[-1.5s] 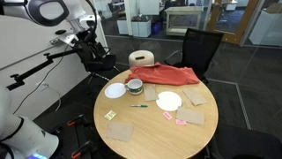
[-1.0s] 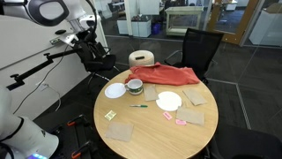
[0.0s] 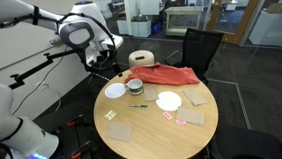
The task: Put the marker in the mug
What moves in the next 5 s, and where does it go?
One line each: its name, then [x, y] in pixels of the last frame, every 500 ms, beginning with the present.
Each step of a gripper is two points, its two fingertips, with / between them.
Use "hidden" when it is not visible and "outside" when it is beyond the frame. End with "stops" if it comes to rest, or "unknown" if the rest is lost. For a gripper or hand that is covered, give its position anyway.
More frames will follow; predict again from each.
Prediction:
green-capped marker: [138, 106] [138, 106] [138, 106] [138, 106] [138, 106] [138, 106] [138, 106] [138, 106] [138, 104] [138, 98] [138, 92]
gripper: [121, 75]/[117, 67] [126, 88]/[124, 79] [130, 98]/[131, 87] [134, 106]/[136, 95] [136, 111]/[138, 101] [141, 107]/[143, 98] [141, 109]/[143, 99] [143, 107]/[143, 101] [143, 106]/[143, 105] [144, 105]/[144, 104] [144, 94]/[144, 93]

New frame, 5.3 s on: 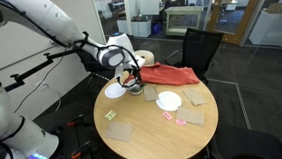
green-capped marker: [137, 87] [133, 82] [130, 76] [128, 74] [128, 74] [131, 74] [133, 76] [133, 77] [134, 79] [134, 81] [134, 83]
gripper: [142, 86]/[142, 85] [134, 73]/[133, 72] [134, 74]/[134, 73] [133, 72]/[132, 71] [133, 69]/[131, 69] [135, 68]/[133, 67] [136, 68]/[134, 68] [136, 70]/[134, 69] [136, 72]/[134, 72] [136, 74]/[134, 74] [139, 75]/[134, 75]

